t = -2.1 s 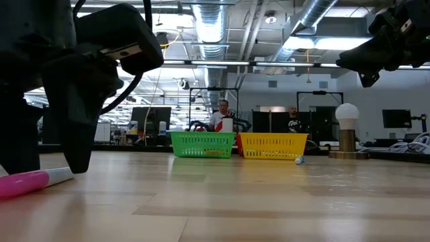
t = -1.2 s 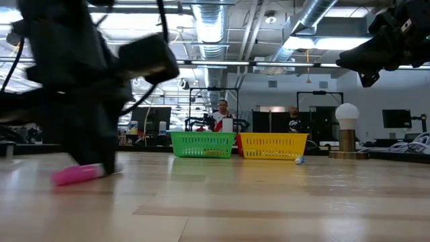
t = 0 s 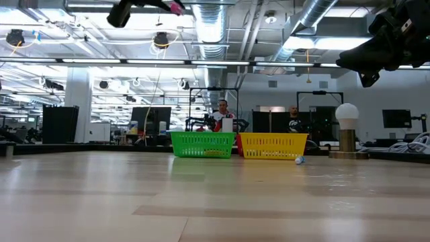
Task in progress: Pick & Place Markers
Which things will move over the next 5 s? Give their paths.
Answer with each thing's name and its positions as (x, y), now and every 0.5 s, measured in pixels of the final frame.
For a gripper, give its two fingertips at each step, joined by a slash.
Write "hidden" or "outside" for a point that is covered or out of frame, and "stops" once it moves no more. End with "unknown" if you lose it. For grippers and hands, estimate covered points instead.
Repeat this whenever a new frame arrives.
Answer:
pink-capped marker: (178, 9) (190, 39) (201, 72) (207, 124) (205, 140) (206, 149) (207, 153) stops
robot's left gripper: (181, 15)/(184, 11) (194, 21)/(196, 18) (205, 71)/(207, 70) (211, 121)/(213, 120) (210, 135)/(211, 135) (209, 138)/(211, 138) (211, 124)/(214, 123) (218, 40)/(222, 31) outside outside outside

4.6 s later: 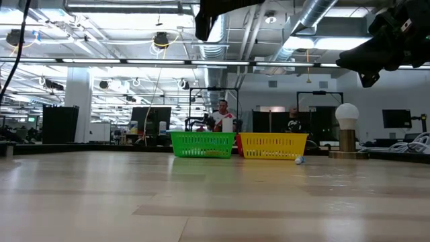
robot's left gripper: outside outside outside (271, 9)/outside (272, 10)/outside (270, 31)/(279, 6) (228, 54)/(231, 34) (163, 34)/(157, 15) (156, 39)/(150, 20) (151, 51)/(145, 33) (146, 56)/(140, 38)
robot's right gripper: (339, 58)/(336, 64) (339, 58)/(336, 64) (339, 58)/(336, 64) (339, 58)/(336, 64) (339, 58)/(336, 64) (339, 58)/(336, 64) (339, 58)/(336, 63) (339, 57)/(336, 63) (339, 58)/(336, 63) outside/(341, 6) (331, 34)/(330, 42)

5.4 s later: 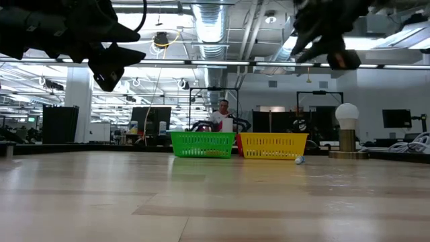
blue-capped marker: (300, 160) (300, 160) (300, 160) (300, 160) (300, 160) (300, 160) (301, 160) (302, 157) (289, 139) (253, 88) (230, 37)
robot's left gripper: (146, 55)/(139, 38) (146, 56)/(138, 39) (146, 56)/(138, 40) (146, 56)/(137, 42) (146, 56)/(137, 42) (146, 56)/(137, 42) (146, 56)/(137, 42) (146, 56)/(137, 42) (147, 52)/(138, 37) (148, 43)/(139, 26) (152, 6)/outside
robot's right gripper: (294, 54)/(298, 61) (296, 109)/(302, 112) (298, 127)/(306, 131) (290, 127)/(310, 135) (290, 144)/(311, 149) (288, 162)/(308, 167) (299, 166)/(310, 168) (304, 165)/(308, 166) (290, 147)/(293, 148) (251, 89)/(254, 92) (231, 37)/(233, 42)

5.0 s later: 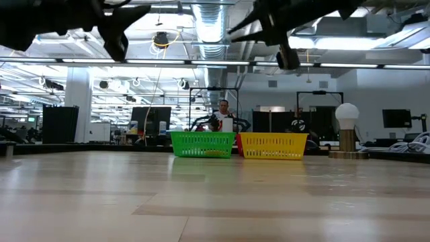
blue-capped marker: (230, 37) (221, 16) hidden hidden hidden hidden hidden hidden hidden hidden hidden
robot's left gripper: (152, 6)/outside outside outside outside outside outside outside outside outside outside outside
robot's right gripper: (231, 37)/(233, 42) (223, 14)/(224, 19) outside outside outside outside outside outside outside outside outside

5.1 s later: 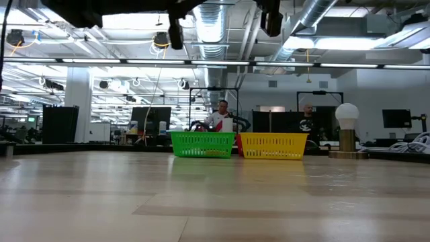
blue-capped marker: hidden hidden hidden (198, 56) (209, 103) (207, 119) (205, 134) (205, 141) (205, 148) stops
robot's left gripper: outside (192, 0)/outside (193, 24)/(193, 19) (209, 53)/(210, 50) (218, 102)/(219, 101) (216, 116)/(217, 116) (208, 130)/(208, 129) (208, 138)/(208, 138) (208, 137)/(208, 137) (214, 107)/(216, 105) (233, 44)/(231, 29)
robot's right gripper: outside outside outside/(222, 1) outside outside outside/(307, 5) outside/(315, 9) outside/(316, 9) (322, 16)/(316, 29) (323, 12)/(316, 25) (322, 16)/(316, 29)

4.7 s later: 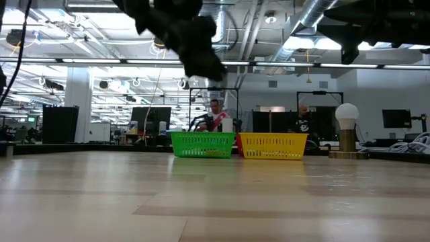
robot's left gripper: (222, 82)/(225, 75) (234, 29)/(231, 10) outside outside outside (112, 28)/outside (109, 31)/(85, 1) outside outside outside outside
robot's right gripper: (322, 16)/(316, 28) (322, 15)/(316, 28) (322, 15)/(316, 28) (323, 13)/(317, 26) outside outside outside outside outside outside outside

